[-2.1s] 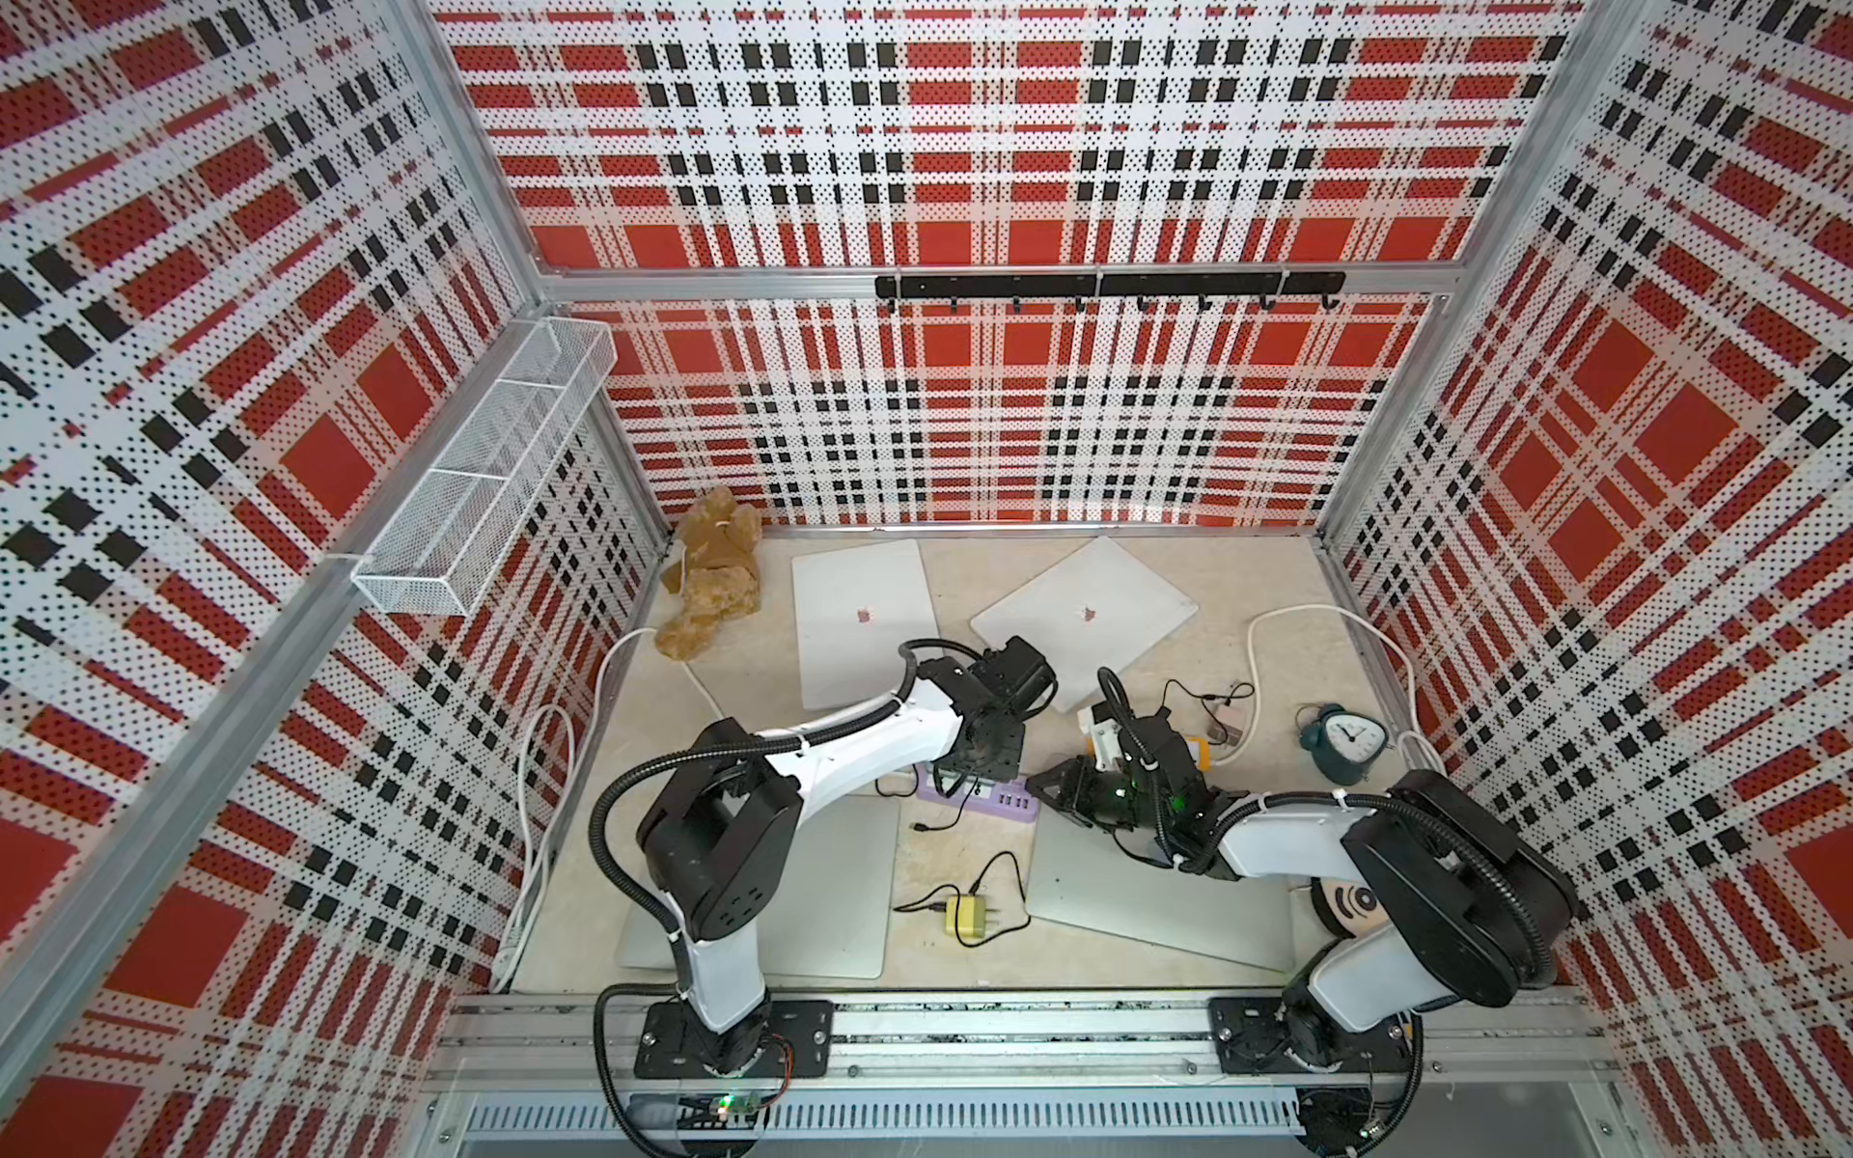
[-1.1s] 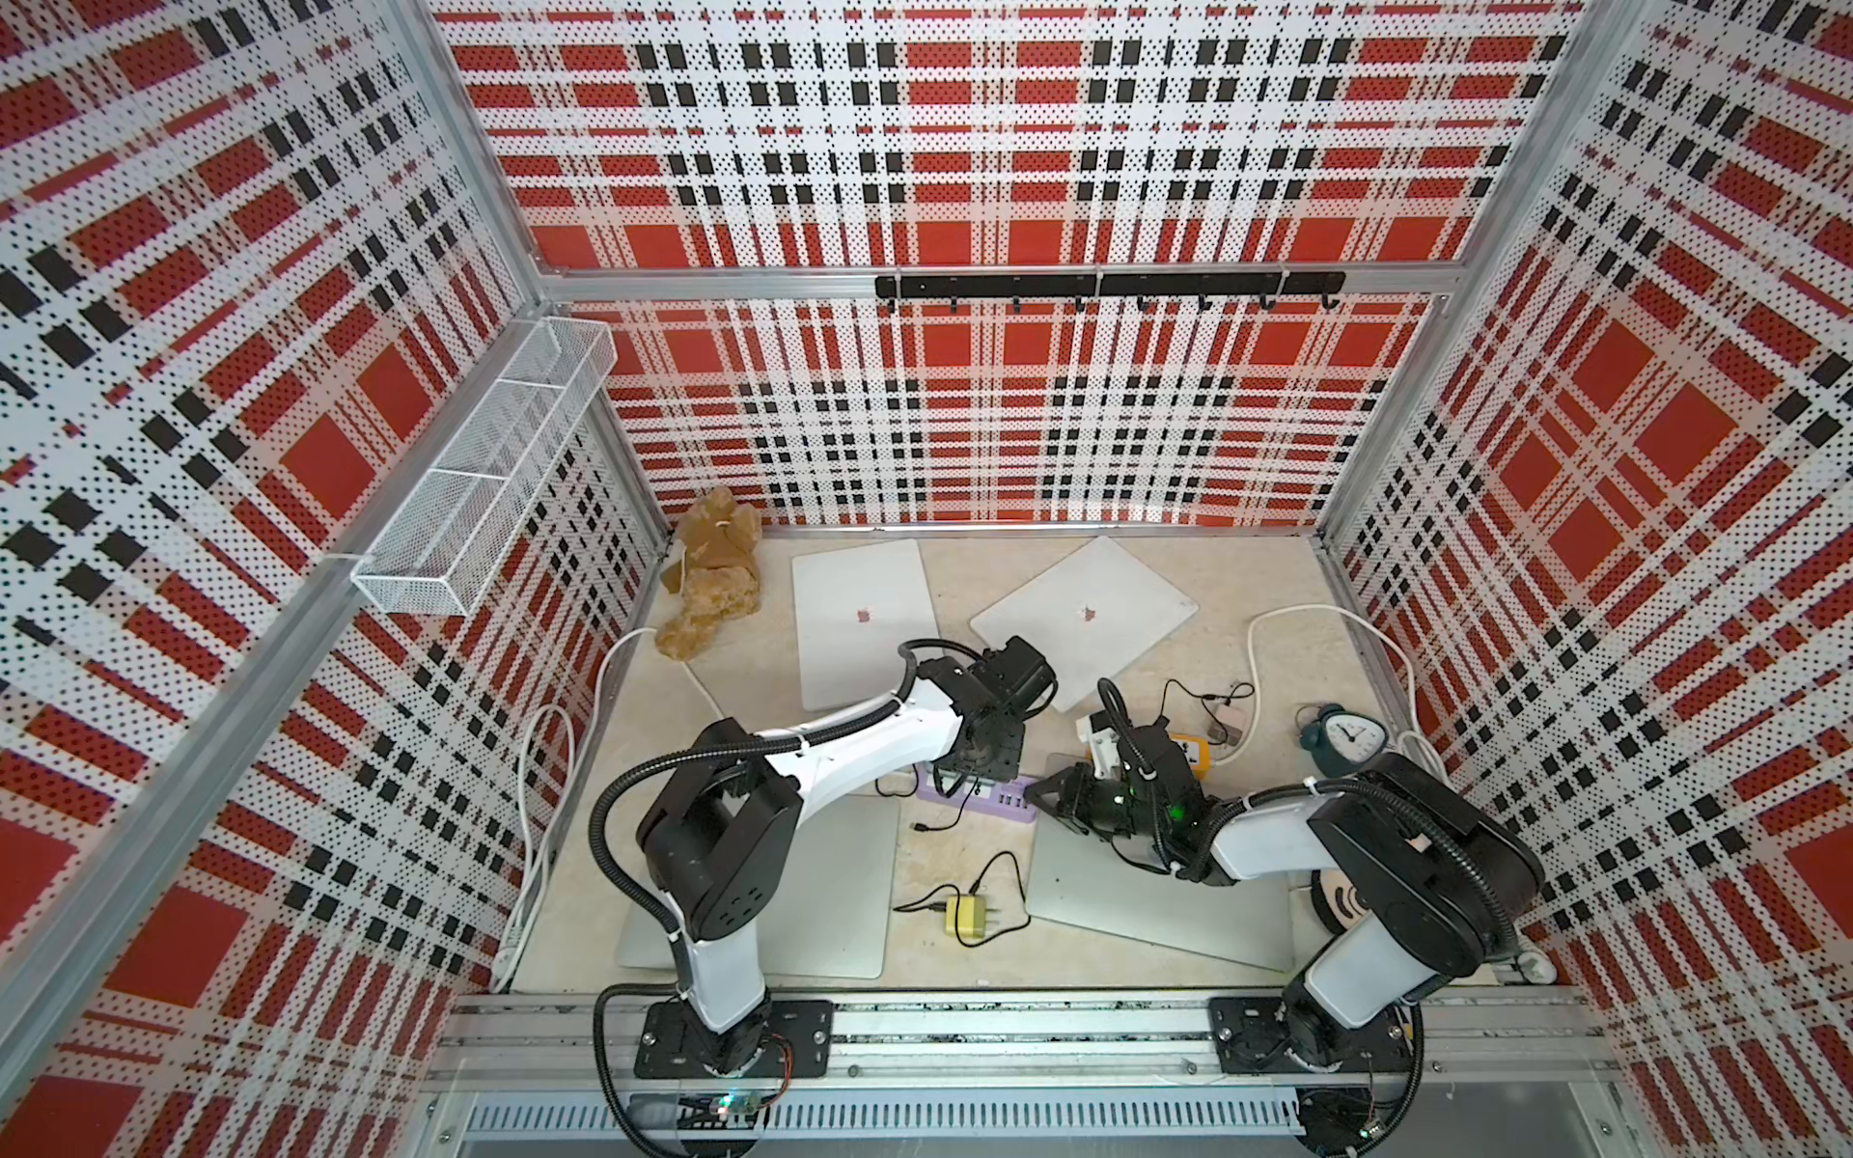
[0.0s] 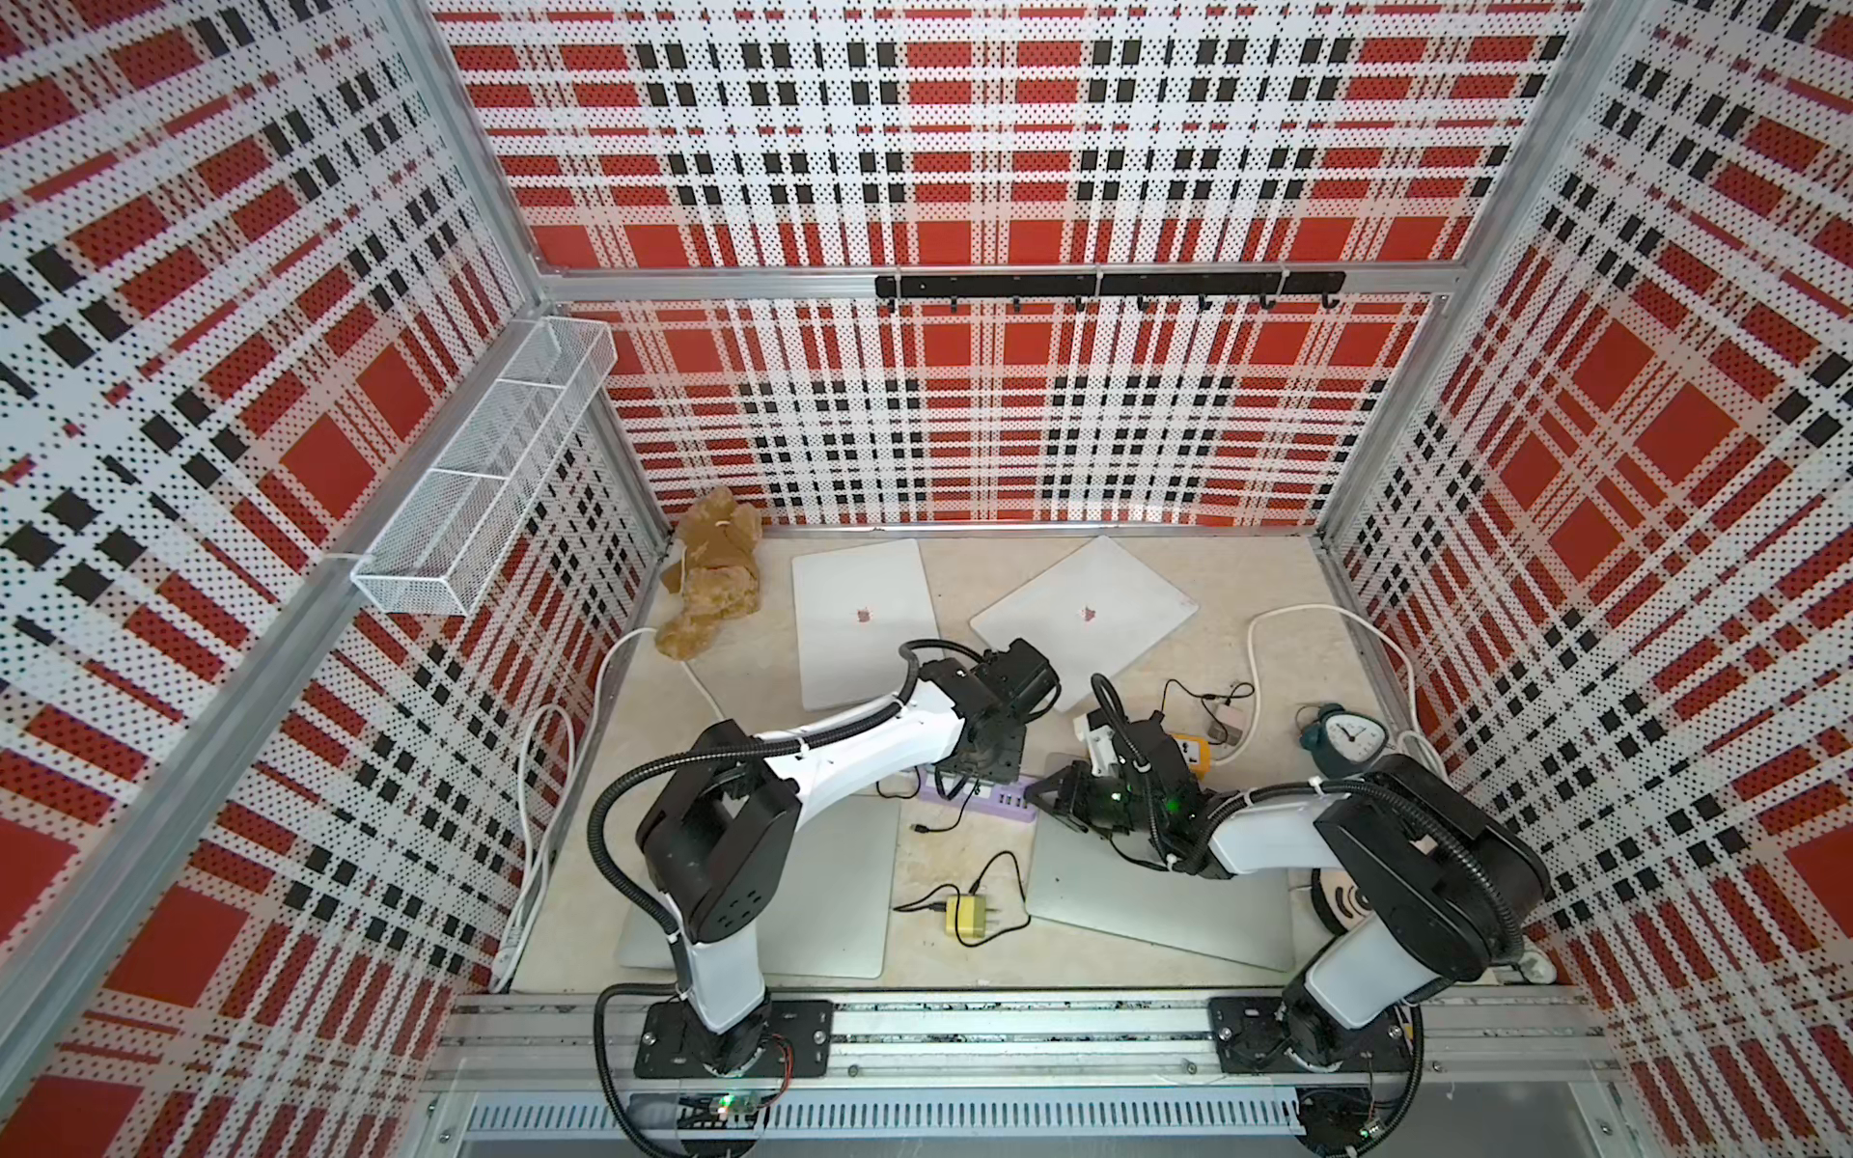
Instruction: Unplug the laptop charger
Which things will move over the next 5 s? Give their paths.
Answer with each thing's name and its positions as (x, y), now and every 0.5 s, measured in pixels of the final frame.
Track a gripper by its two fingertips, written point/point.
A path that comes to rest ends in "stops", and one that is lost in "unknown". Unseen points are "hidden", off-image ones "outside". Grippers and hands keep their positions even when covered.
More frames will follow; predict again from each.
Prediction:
robot's left gripper: (968, 757)/(998, 763) (968, 758)/(998, 763) (966, 757)/(996, 764) (966, 757)/(996, 764) (972, 745)/(1002, 747) (972, 744)/(1002, 748) (969, 743)/(999, 746) (969, 740)/(999, 744) (972, 733)/(1003, 737) (995, 689)/(1027, 692) (980, 667)/(1011, 669)
robot's right gripper: (1028, 794)/(1031, 795) (1024, 792)/(1027, 793) (1020, 791)/(1022, 793) (1018, 790)/(1019, 792) (1017, 790)/(1018, 791) (1016, 789)/(1018, 790) (1018, 790)/(1020, 791) (1016, 785)/(1018, 786) (1020, 768)/(1022, 769) (1068, 738)/(1071, 740) (1086, 748)/(1089, 749)

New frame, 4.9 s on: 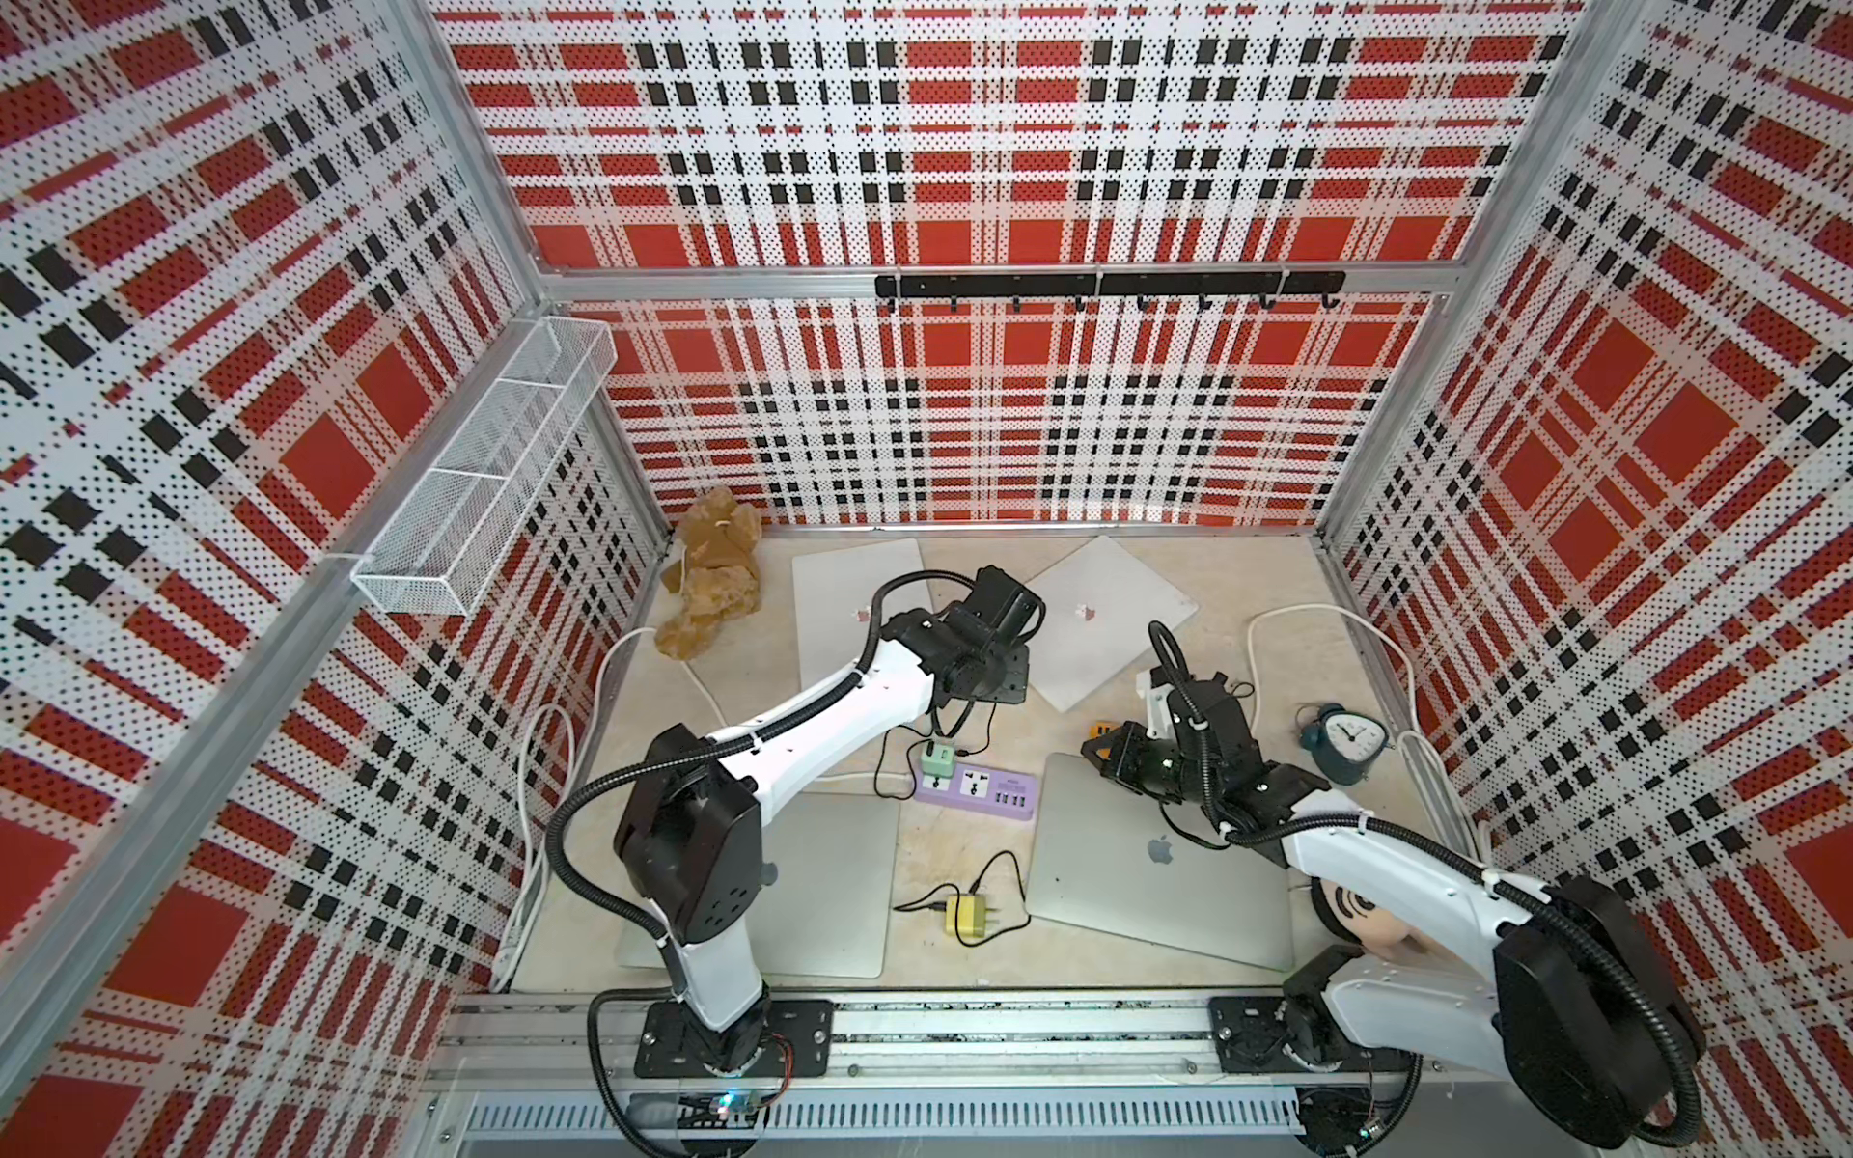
robot's left gripper: (982, 673)/(1012, 675) (981, 647)/(1010, 648) (984, 679)/(1012, 680) (988, 691)/(1015, 692) (993, 706)/(1021, 707) (992, 724)/(1019, 726) (993, 723)/(1021, 725) (994, 717)/(1029, 719) (961, 655)/(994, 652) (865, 669)/(882, 662) (869, 679)/(872, 677)
robot's right gripper: (1084, 748)/(1087, 749) (1095, 753)/(1098, 754) (1102, 765)/(1106, 766) (1108, 769)/(1112, 771) (1109, 769)/(1112, 771) (1109, 769)/(1112, 771) (1109, 769)/(1113, 770) (1109, 769)/(1114, 772) (1085, 723)/(1100, 728) (1006, 683)/(1025, 685) (948, 677)/(968, 677)

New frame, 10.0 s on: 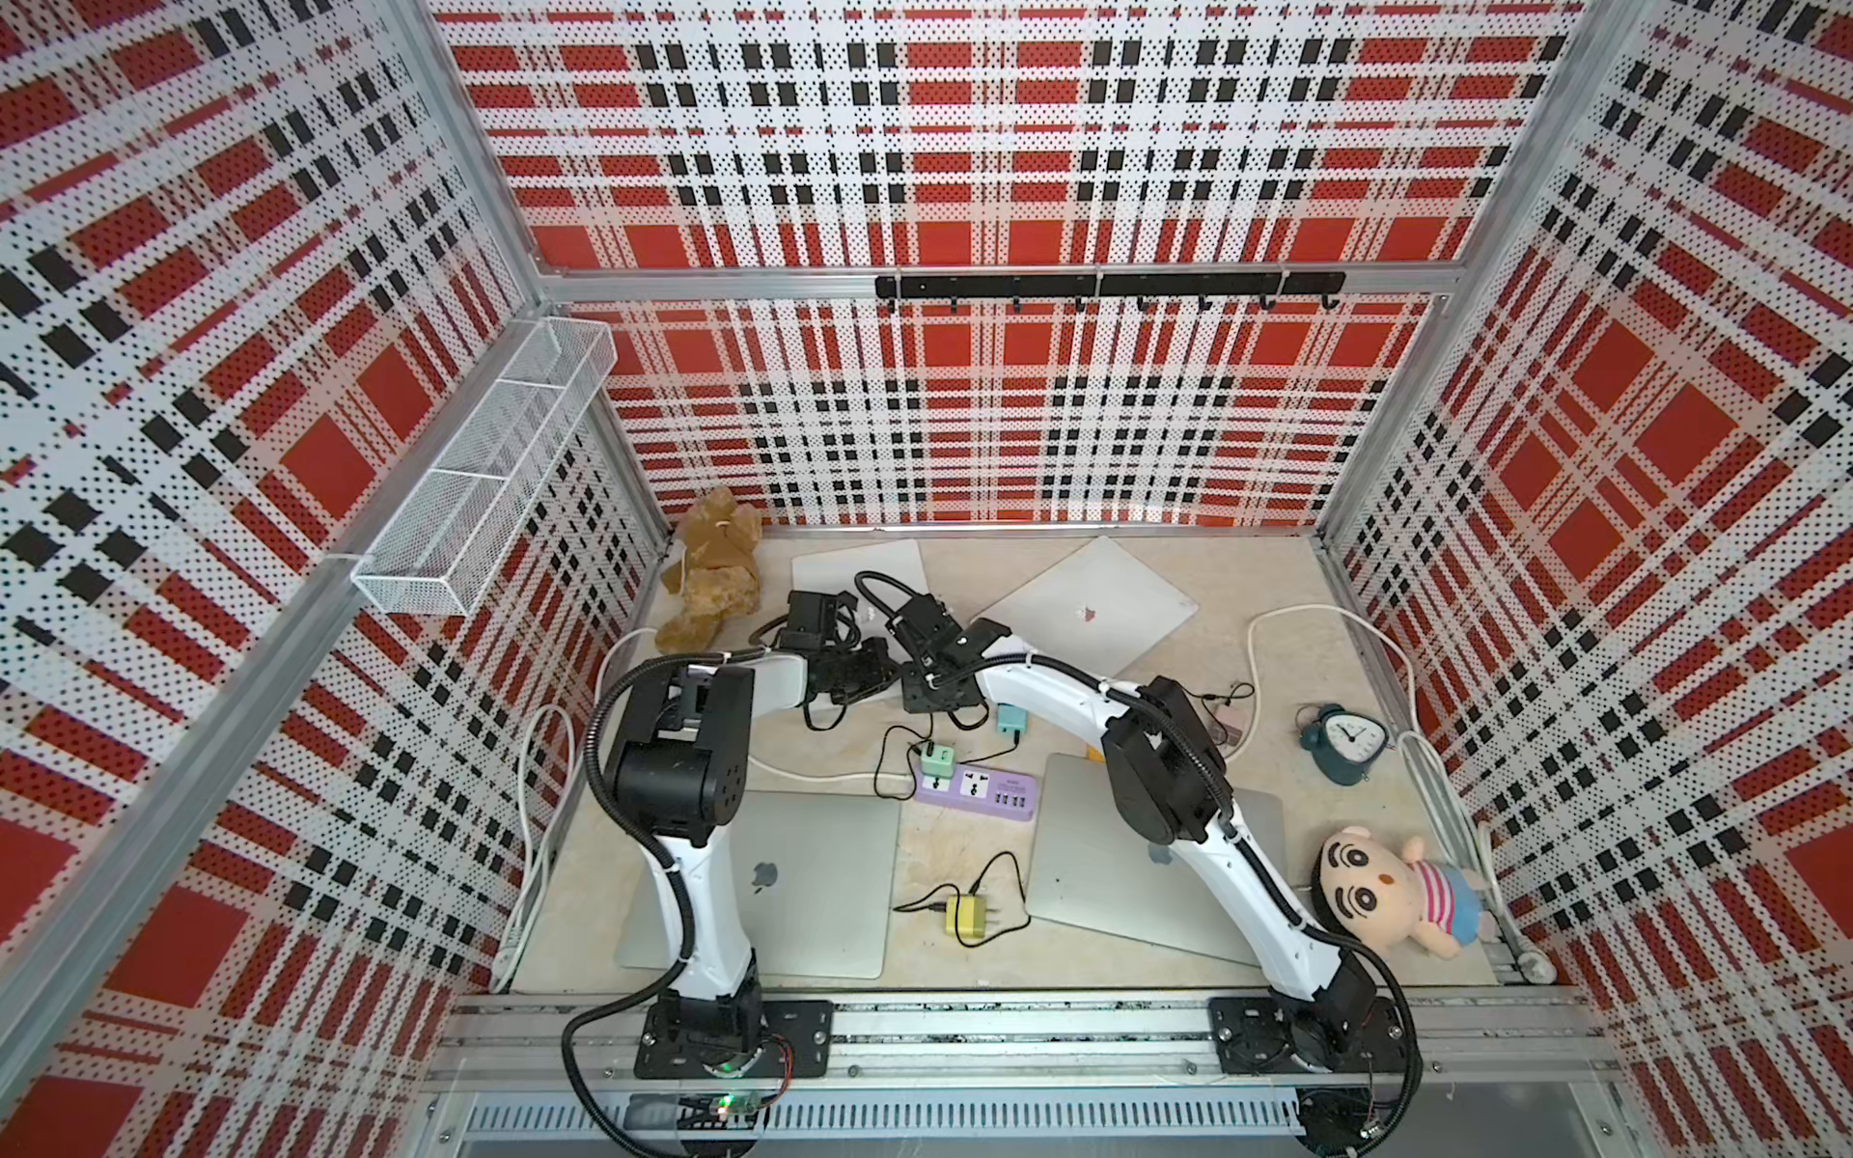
robot's left gripper: (901, 677)/(902, 677) (901, 677)/(902, 677) (901, 677)/(902, 677) (905, 680)/(906, 680) (909, 687)/(910, 687) (888, 704)/(898, 700) (868, 676)/(890, 669) (917, 680)/(956, 677) (920, 700)/(964, 705) (919, 741)/(967, 755) (923, 747)/(964, 759)
robot's right gripper: (921, 698)/(927, 698) (923, 701)/(930, 700) (915, 706)/(921, 705) (921, 708)/(926, 708) (923, 709)/(933, 709) (935, 705)/(959, 704) (946, 695)/(978, 695) (997, 710)/(1032, 713) (1033, 730)/(1067, 735) stops

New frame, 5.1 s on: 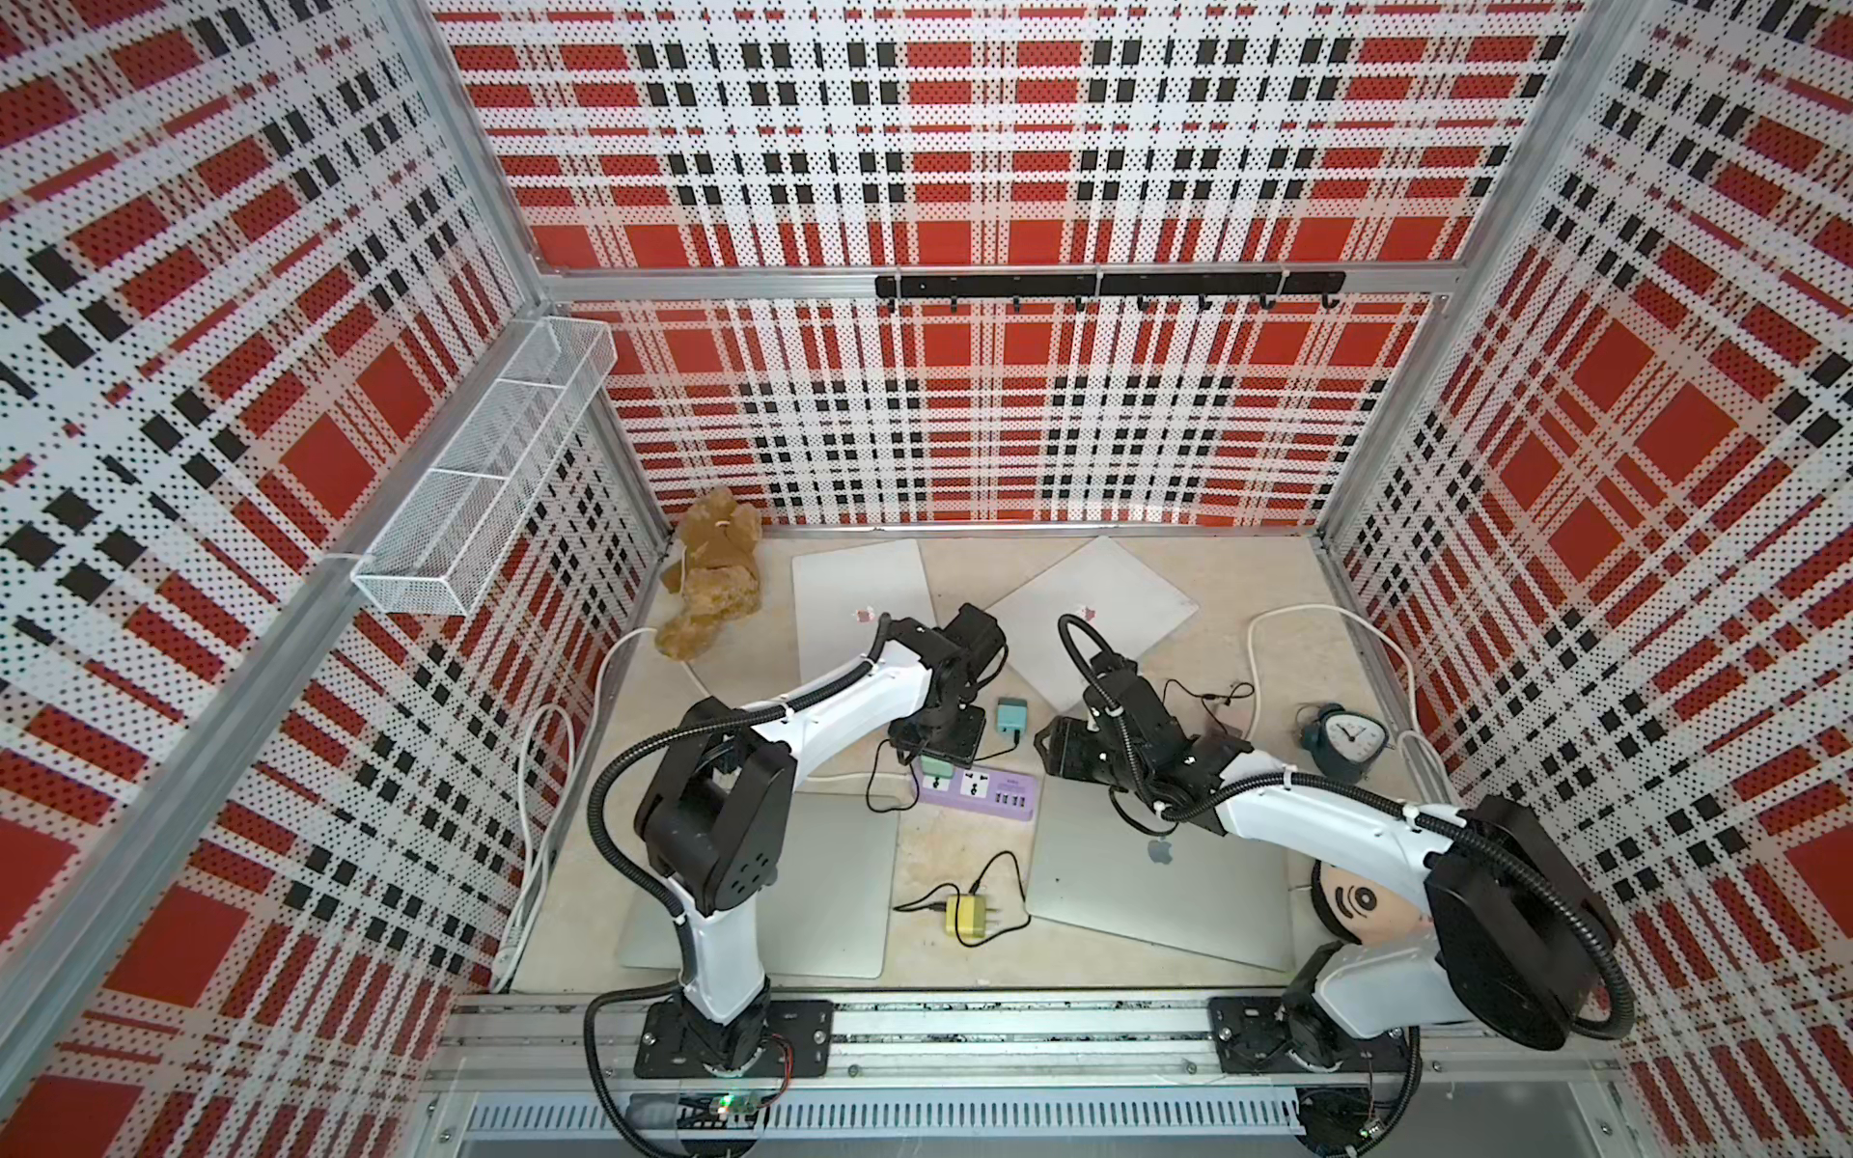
robot's right gripper: (1038, 739)/(1071, 745) (1031, 738)/(1063, 744) (1011, 758)/(1020, 761) (1004, 787)/(1006, 788) stops

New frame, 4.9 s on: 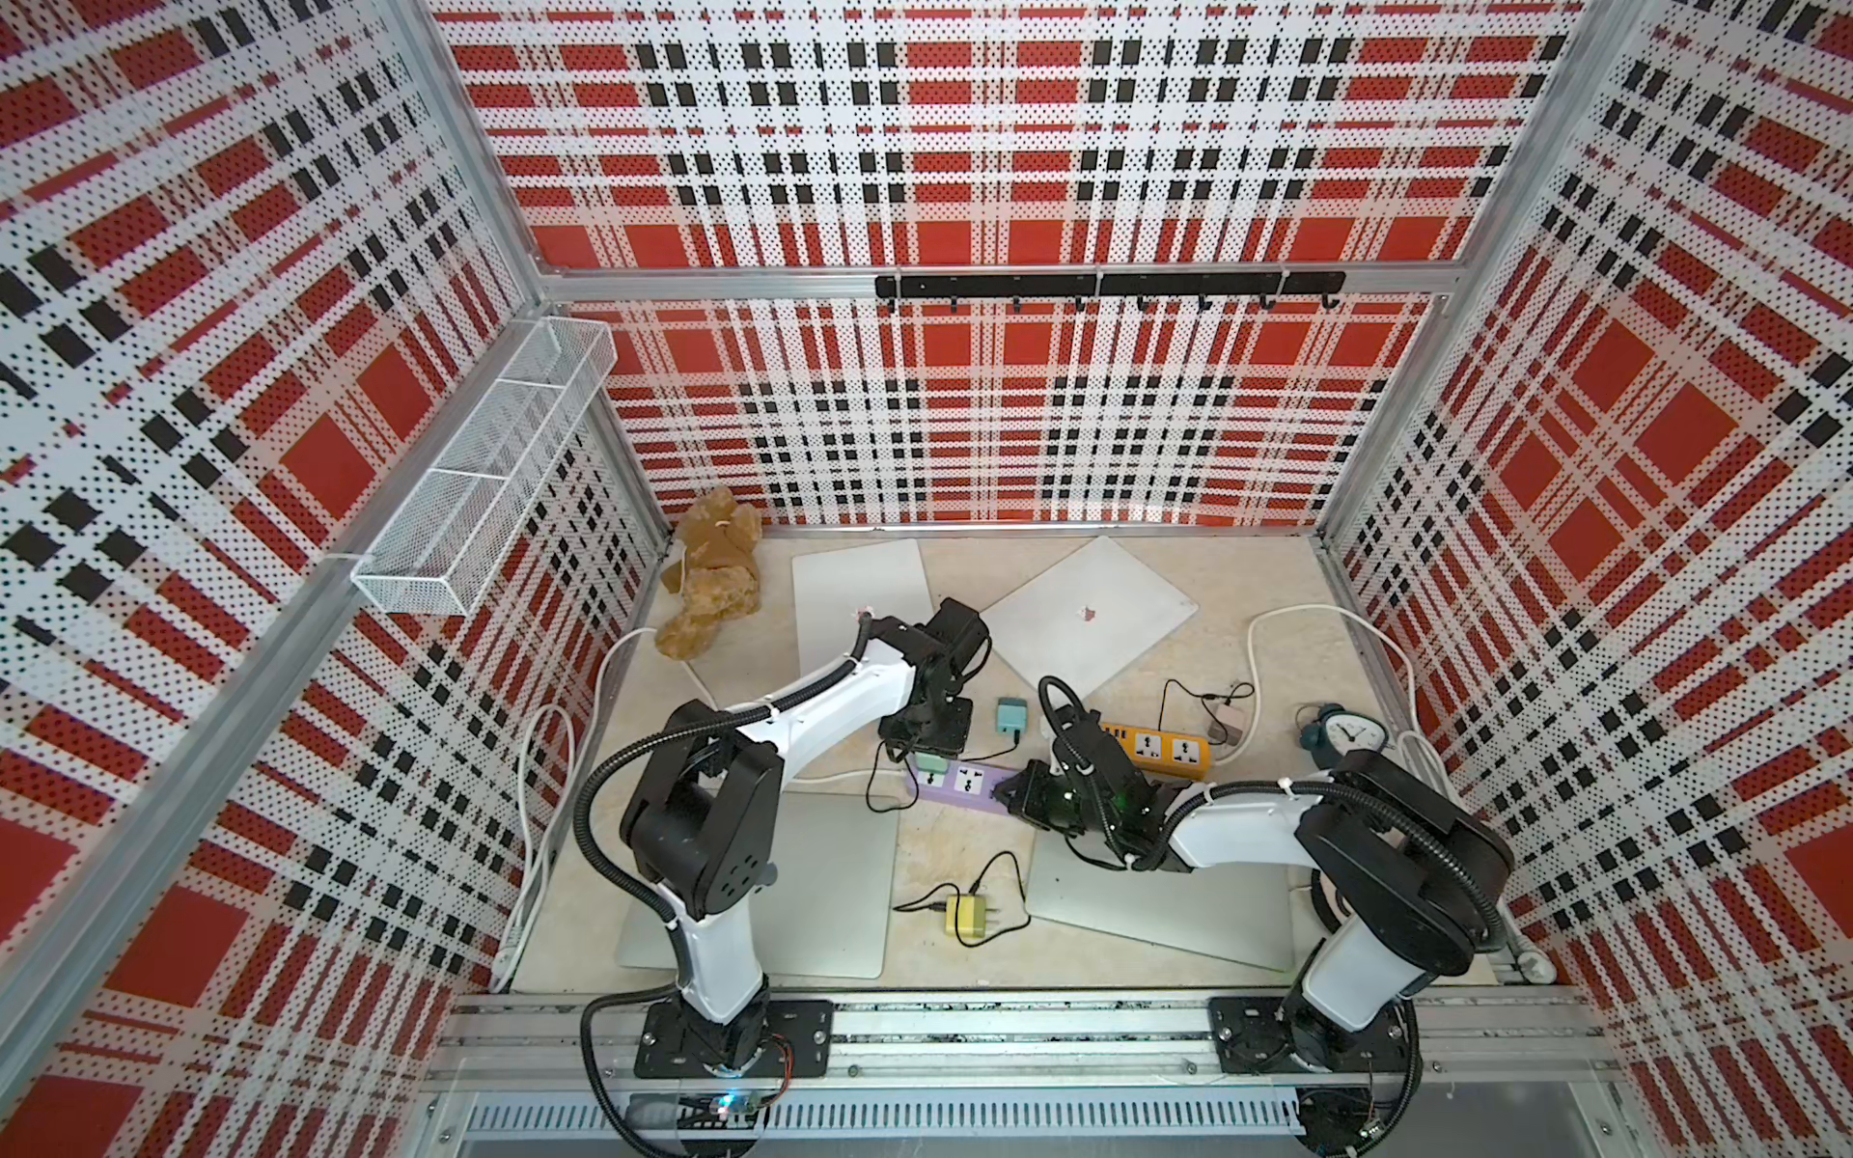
light green charger: (929, 756) (929, 756) (929, 756) (929, 753) (922, 744) (910, 719) hidden hidden hidden hidden hidden
black charging cable: (895, 764) (895, 764) (895, 764) (897, 764) (897, 763) (893, 755) (890, 729) (891, 723) (889, 729) (889, 743) (892, 755)
robot's left gripper: (922, 746)/(952, 751) (921, 746)/(951, 751) (921, 743)/(951, 747) (918, 739)/(948, 743) (913, 730)/(943, 734) (897, 710)/(927, 713) (878, 660)/(909, 665) (878, 650)/(908, 657) (887, 649)/(916, 659) (909, 673)/(936, 683) (940, 696)/(965, 707)
robot's right gripper: (999, 797)/(1000, 798) (998, 797)/(1000, 797) (998, 796)/(1000, 797) (999, 796)/(1000, 796) (1000, 794)/(1001, 795) (1003, 795)/(1005, 795) (1004, 795)/(1005, 796) (995, 792)/(996, 793) (1009, 777)/(1011, 778) (1035, 779)/(1037, 780) (1048, 780)/(1050, 781)

